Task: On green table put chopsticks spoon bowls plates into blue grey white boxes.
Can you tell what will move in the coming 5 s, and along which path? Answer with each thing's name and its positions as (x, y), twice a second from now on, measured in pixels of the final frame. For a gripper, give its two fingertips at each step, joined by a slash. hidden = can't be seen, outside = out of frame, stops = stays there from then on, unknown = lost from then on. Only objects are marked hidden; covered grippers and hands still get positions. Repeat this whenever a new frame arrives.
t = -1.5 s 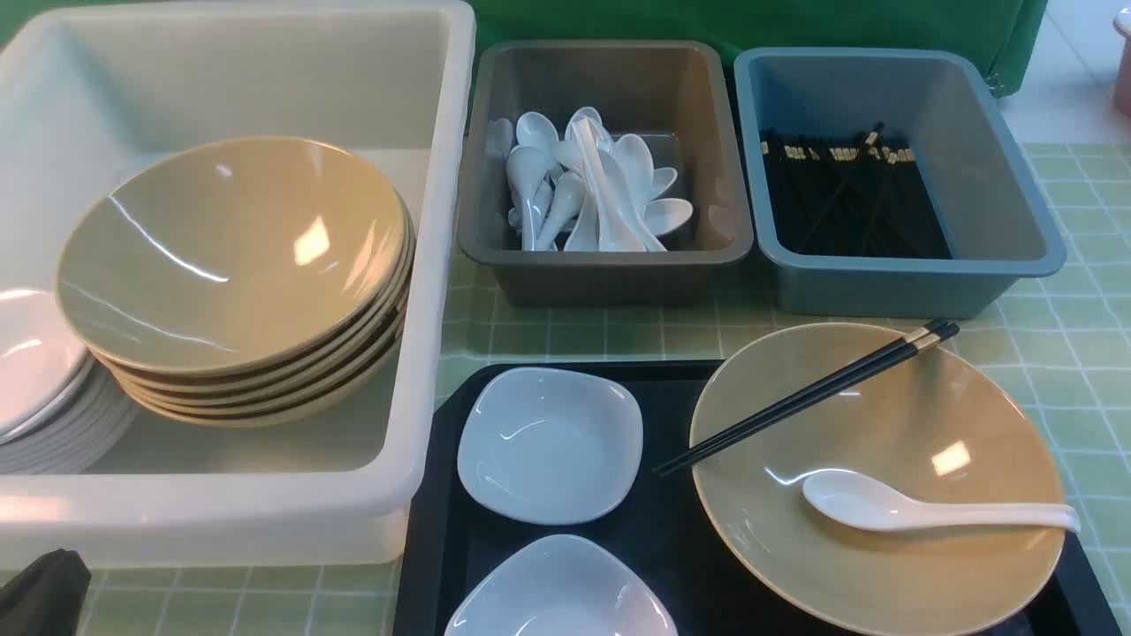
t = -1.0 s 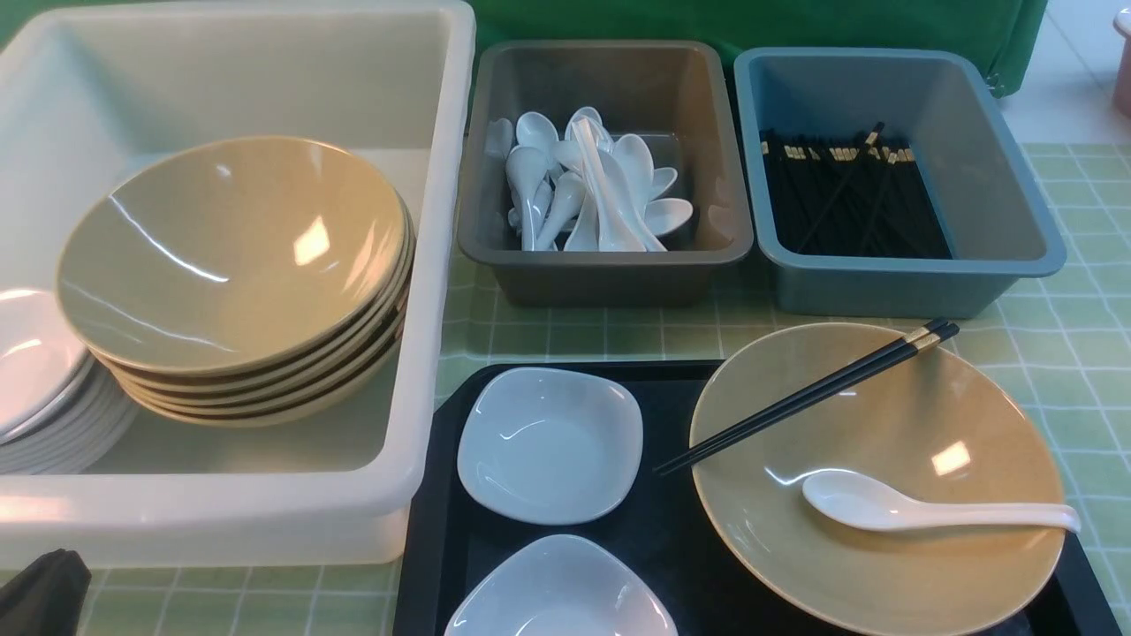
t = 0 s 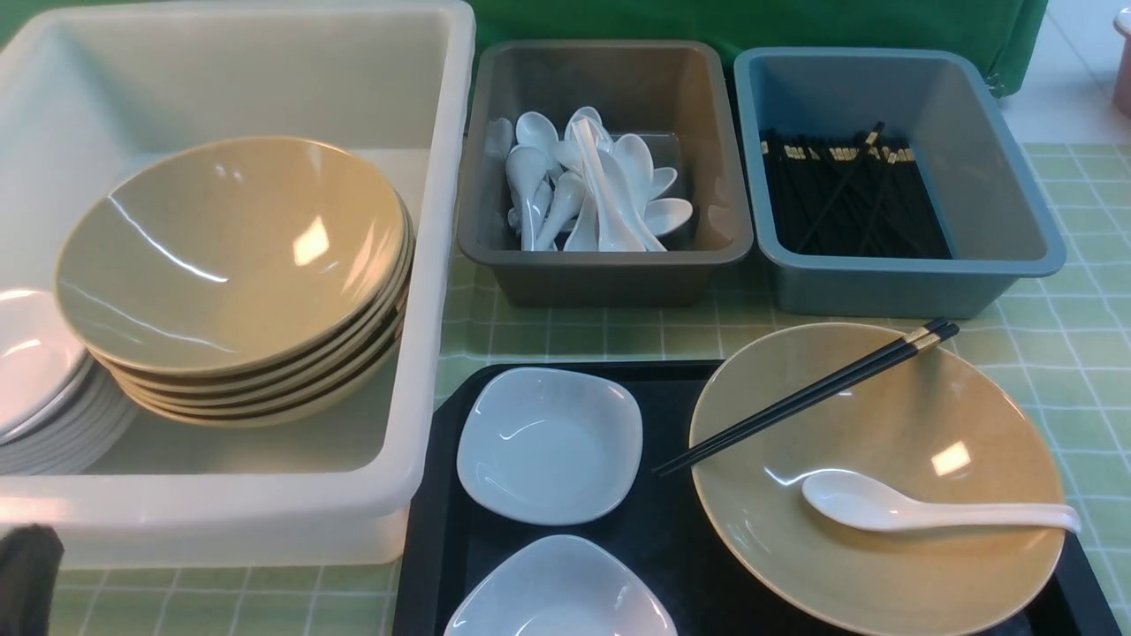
pair of black chopsticks: (808, 397) (808, 397) (808, 397) (808, 397) (808, 397) (808, 397) (819, 404) (851, 323) (922, 113) (892, 102) (878, 201)
robot's left gripper: (40, 549)/(40, 549) outside outside outside outside outside outside outside outside (319, 287)/(319, 287) (400, 342)/(400, 342)
robot's right gripper: outside outside outside outside (981, 369)/(1023, 341) (939, 428)/(906, 363) (845, 435)/(815, 382) (835, 403)/(828, 389) (900, 137)/(911, 132) (871, 110)/(882, 110) (851, 128)/(905, 134)

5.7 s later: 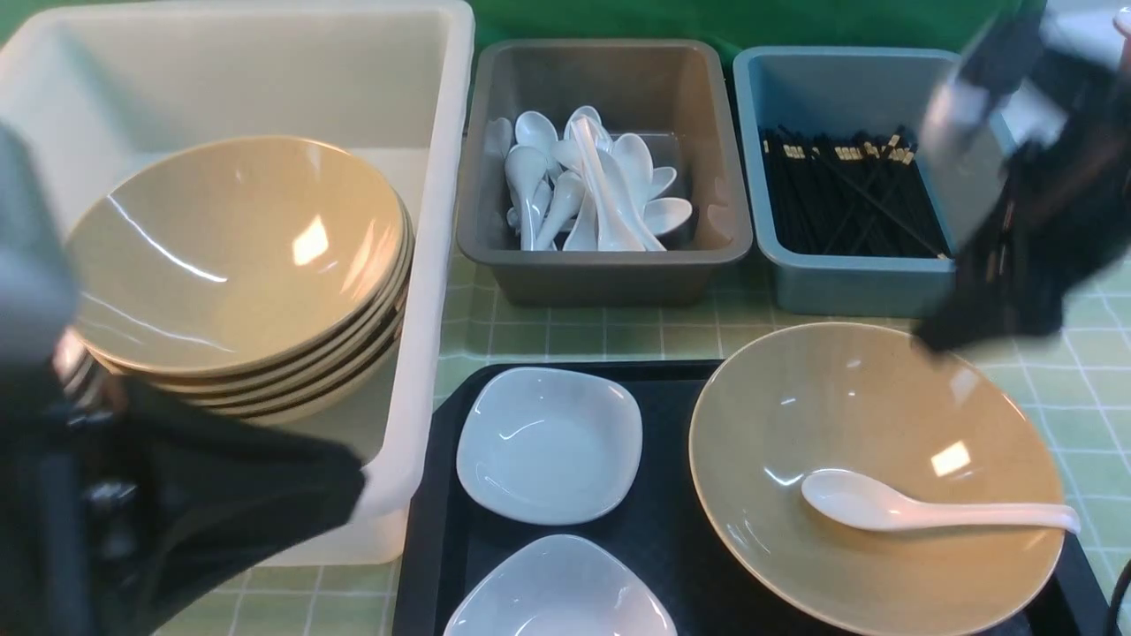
white soup spoon: (919, 507) (919, 507) (919, 507) (920, 507) (882, 413) (873, 463) (875, 500) (872, 500) (781, 336) (667, 130) (666, 192)
robot's left gripper: (352, 484)/(352, 484) (260, 471)/(261, 471) (261, 473)/(261, 473) (259, 492)/(259, 492) (258, 495)/(258, 495) (260, 496)/(260, 496) (260, 492)/(260, 492) (264, 457)/(264, 457) (263, 468)/(263, 468) (264, 459)/(264, 459) (264, 459)/(264, 459)
robot's right gripper: (923, 335)/(960, 280) (935, 506)/(938, 426) (923, 547)/(925, 479) (927, 530)/(928, 510) (893, 415)/(896, 396) (753, 185)/(755, 183) (869, 271)/(901, 264) (838, 436)/(901, 436) (834, 264)/(852, 263) (663, 22)/(682, 24) (635, 108)/(714, 89)

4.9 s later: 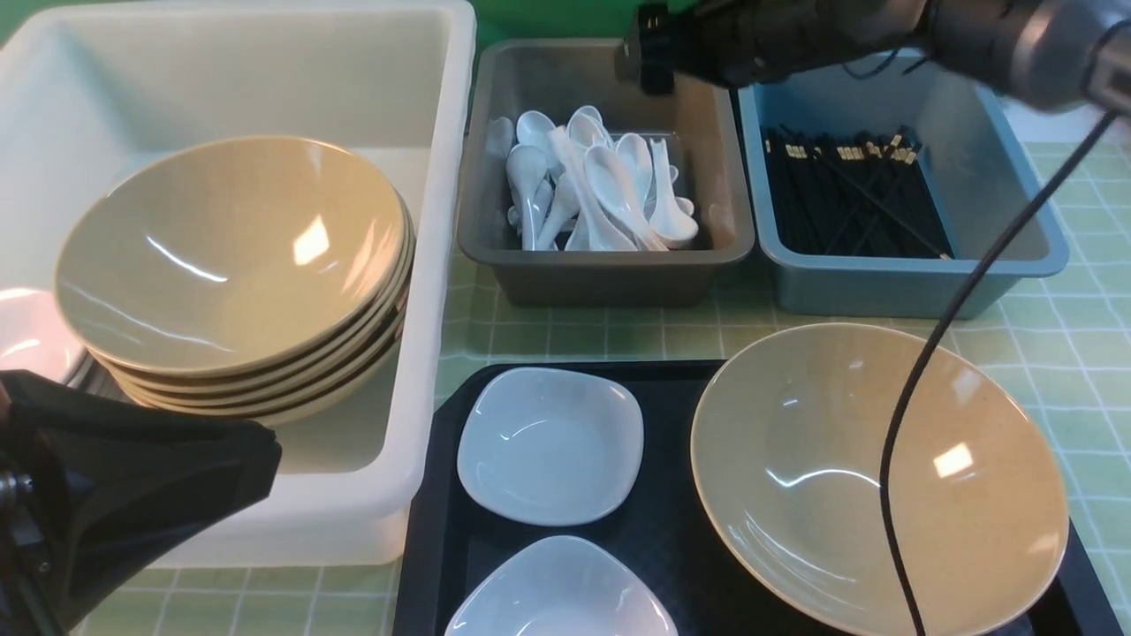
large tan bowl: (878, 479) (878, 479) (878, 479) (873, 472) (861, 455) (849, 438) (601, 220) (308, 170) (188, 233) (223, 243) (224, 244)
robot's left gripper: (264, 459)/(264, 459) (300, 398)/(309, 403) (499, 376)/(585, 401) (683, 386)/(764, 412) (702, 424)/(747, 434) (739, 384)/(741, 385) (532, 137)/(535, 137) (8, 177)/(11, 175) (21, 282)/(34, 267) outside/(60, 226) (363, 197)/(454, 198)
robot's right gripper: (623, 66)/(701, 65) (780, 101)/(850, 56) (1078, 331)/(1084, 319) outside outside outside outside outside outside outside outside

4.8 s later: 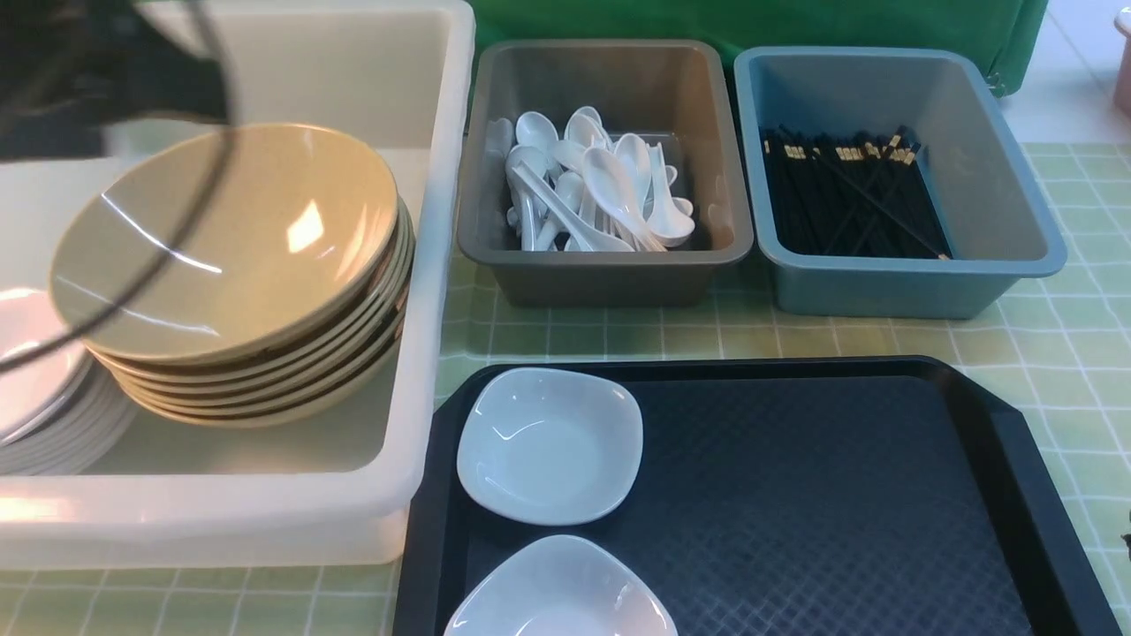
small white dish: (550, 445) (550, 445) (550, 445) (539, 436) (577, 419) (590, 302) (434, 297) (238, 327) (43, 356) (4, 361) (4, 360)
robot's left gripper: (108, 131)/(220, 103) (580, 381)/(658, 407) (612, 420)/(681, 454) (599, 461)/(642, 486) (639, 457)/(648, 462) (677, 315)/(679, 316) (244, 18)/(247, 20) outside outside outside/(21, 351) (199, 334)/(311, 373)
robot's right gripper: outside outside outside outside outside outside (1072, 418)/(1075, 374) (950, 390)/(951, 348) (957, 441)/(954, 393) (959, 453)/(955, 399) (971, 509)/(963, 447)

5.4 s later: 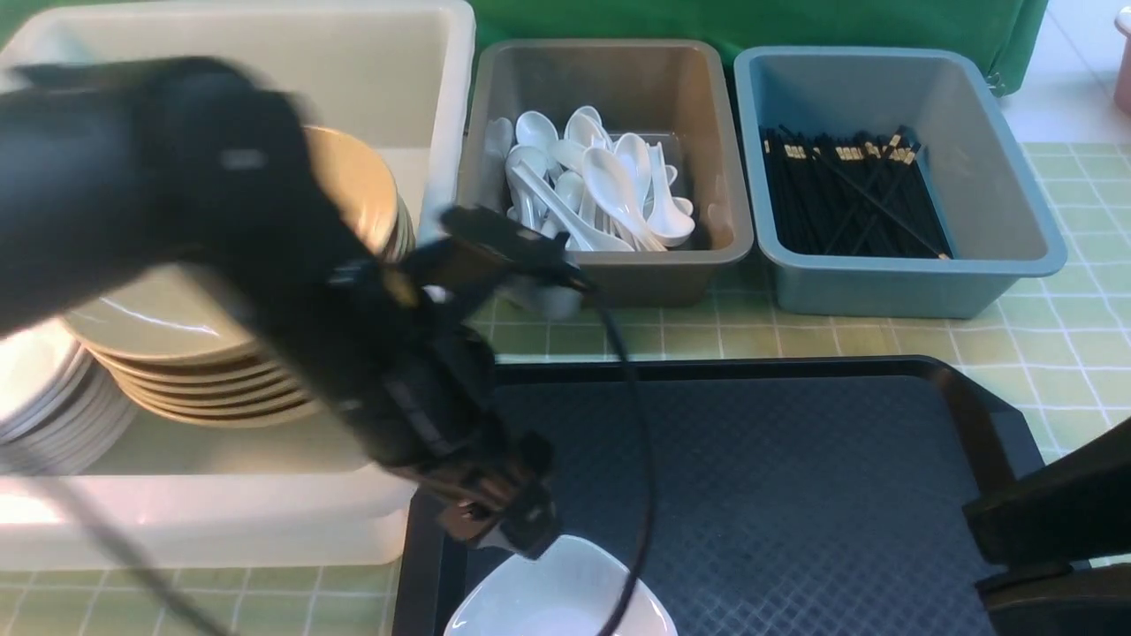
small white dish: (560, 618) (562, 622) (531, 584) (368, 378) (206, 172) (74, 205) (0, 283) (0, 320) (0, 339) stops
robot's left gripper: (482, 480)/(540, 541) (520, 529)/(546, 587) (565, 608)/(571, 621) (570, 497)/(572, 498) (189, 159)/(191, 159) outside outside outside outside outside (205, 229)/(262, 252)
robot's right gripper: (1002, 610)/(984, 534) (1008, 627)/(987, 547) (1009, 629)/(987, 546) (1009, 629)/(987, 546) (972, 516)/(963, 445) (964, 484)/(958, 416) (968, 485)/(964, 418) (968, 486)/(964, 419) (968, 486)/(964, 419) (970, 487)/(965, 420) (1014, 432)/(1030, 384)

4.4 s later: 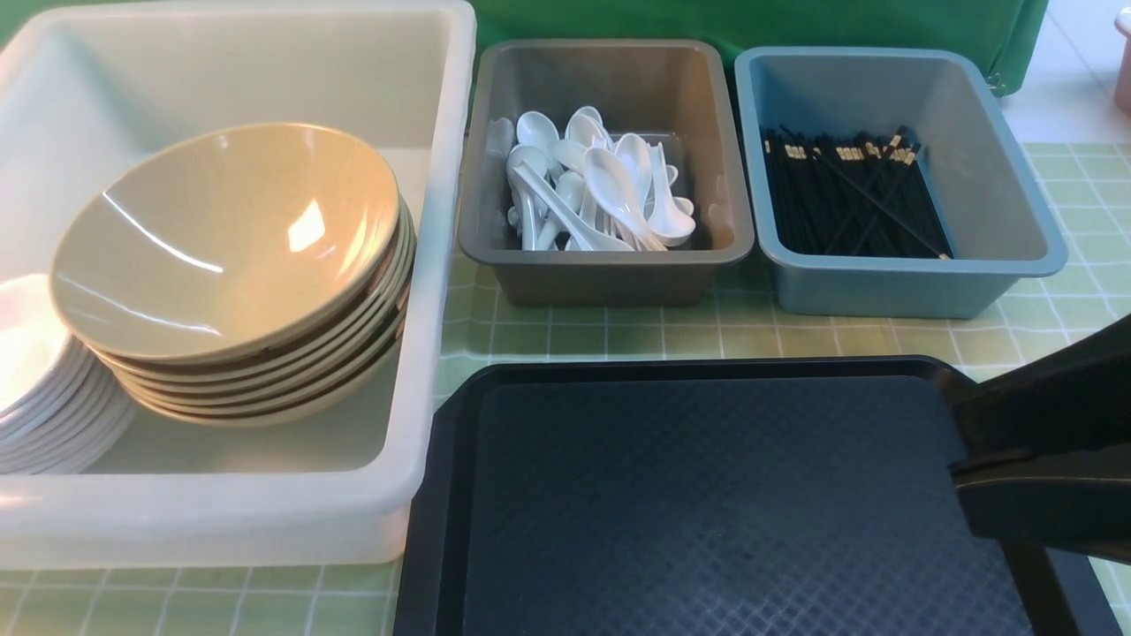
robot's left gripper: outside (166, 150)/(240, 167) (184, 482)/(184, 482) outside/(0, 619) outside outside (86, 559)/(86, 559) (55, 575)/(55, 575) stops
robot's right gripper: (970, 487)/(965, 420) (992, 472)/(997, 412) outside outside outside outside outside outside outside outside outside

